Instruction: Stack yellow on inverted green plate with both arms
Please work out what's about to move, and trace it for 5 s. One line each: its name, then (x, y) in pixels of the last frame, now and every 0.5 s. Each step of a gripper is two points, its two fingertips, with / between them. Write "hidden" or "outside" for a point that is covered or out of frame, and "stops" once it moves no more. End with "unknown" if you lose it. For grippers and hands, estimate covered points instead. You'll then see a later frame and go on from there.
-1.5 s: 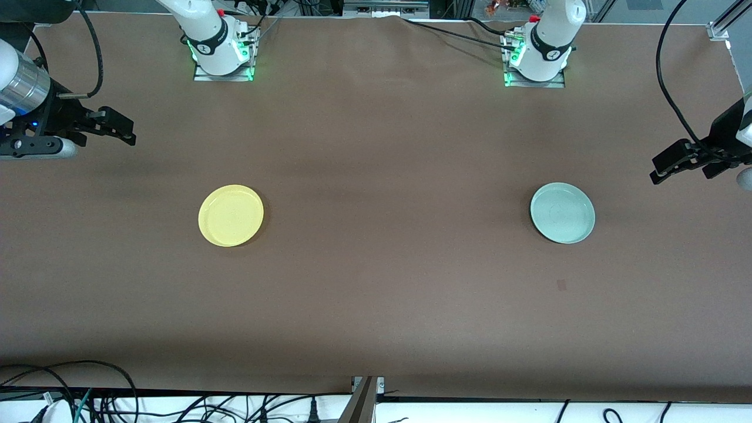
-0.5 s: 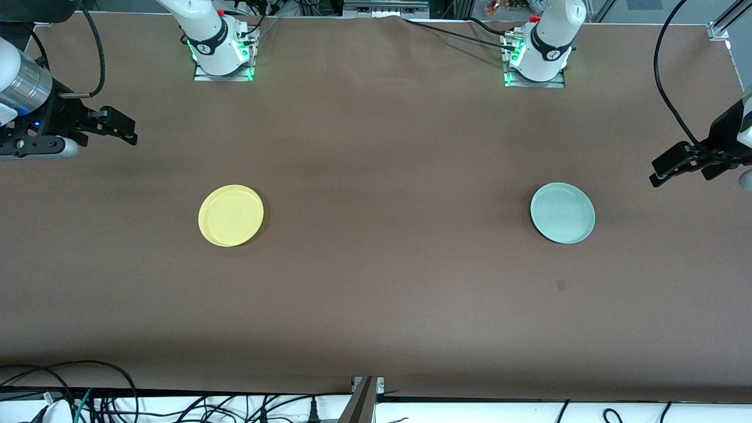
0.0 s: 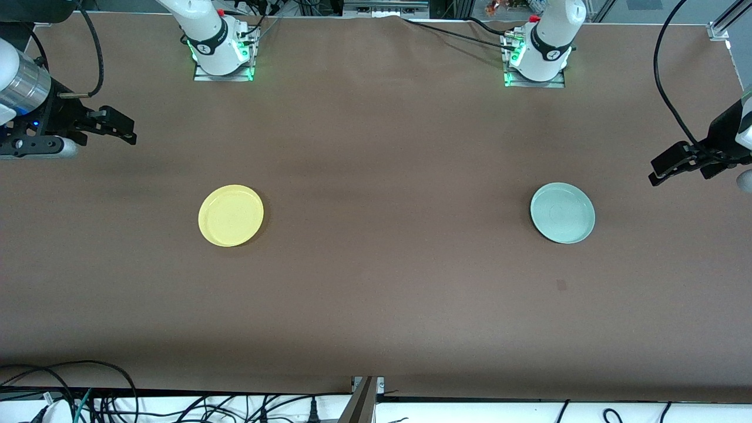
robot's left gripper: (653, 181)/(701, 174) (652, 179)/(700, 172) (654, 179)/(701, 171) (654, 178)/(702, 170) (654, 177)/(702, 170) (653, 177)/(701, 169) (640, 171)/(687, 166) (613, 189)/(656, 184) (603, 210)/(641, 206) (594, 219)/(629, 215) (594, 221)/(627, 218)

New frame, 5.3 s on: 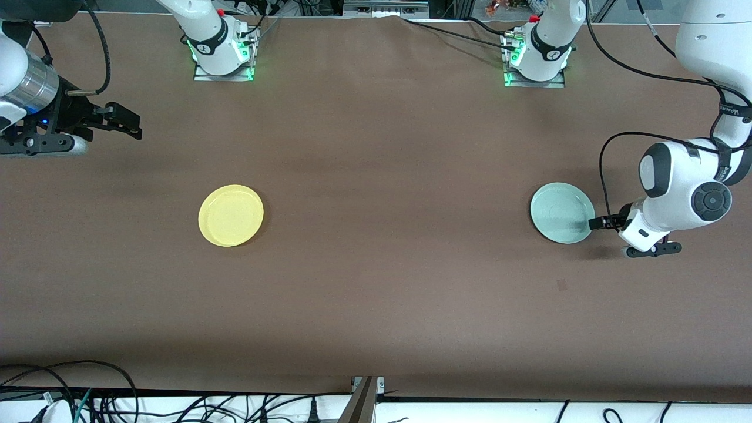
pale green plate: (563, 213) (563, 213) (563, 213) (563, 213) (563, 213) (563, 213) (563, 213) (558, 216) (535, 238) (501, 236) (466, 229)
robot's left gripper: (592, 226)/(624, 222) (586, 225)/(617, 222) (587, 222)/(611, 219) (581, 211)/(607, 207) (583, 207)/(603, 205) (584, 205)/(599, 204) (585, 206)/(593, 205) (589, 212)/(590, 212) (577, 237)/(578, 237) (533, 238)/(534, 238) (500, 216)/(501, 216)

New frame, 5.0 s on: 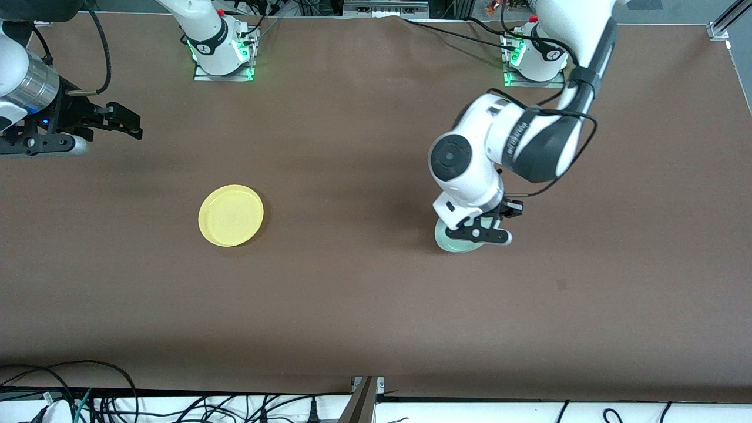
pale green plate: (465, 229) (440, 212) (426, 205) (411, 199) (397, 194) (386, 195) (382, 204) stops
robot's left gripper: (499, 215)/(501, 215) (465, 196)/(466, 196) (431, 191)/(431, 190) (414, 181)/(414, 181) (396, 167)/(396, 167) (375, 164)/(381, 158) (330, 164)/(353, 156) (330, 185)/(359, 176) (350, 205)/(383, 191) (413, 212)/(449, 191) (532, 186)/(575, 173)

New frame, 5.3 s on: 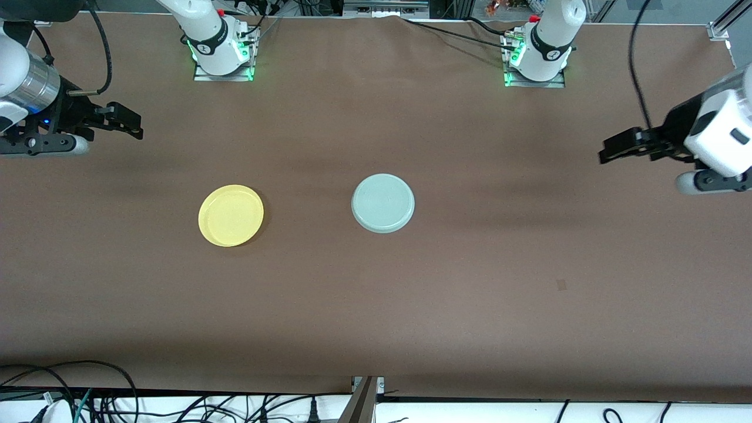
robot's left gripper: (603, 157)/(649, 154) (640, 136)/(690, 141) (638, 134)/(686, 140) (646, 144)/(695, 150) (662, 156)/(711, 159) (664, 166)/(712, 169) stops

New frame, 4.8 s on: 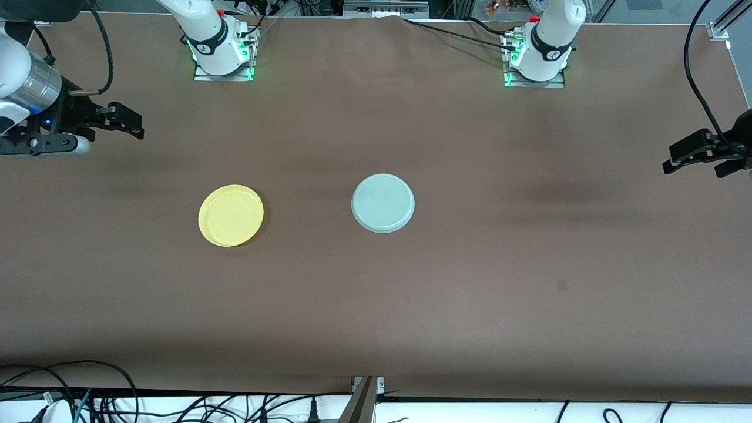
yellow plate: (231, 215) (231, 215) (231, 215) (228, 216) (225, 216) (261, 216) (312, 216) (336, 212) (358, 207) (381, 202) (381, 202)
robot's right gripper: (96, 136)/(140, 134) (129, 159)/(170, 156) (168, 209)/(201, 207) (188, 214)/(211, 213) (195, 215)/(196, 215) (210, 219)/(210, 219) (276, 211)/(277, 211) (347, 190)/(348, 190) (351, 192)/(352, 192) (335, 196)/(350, 197) (247, 189)/(284, 195)

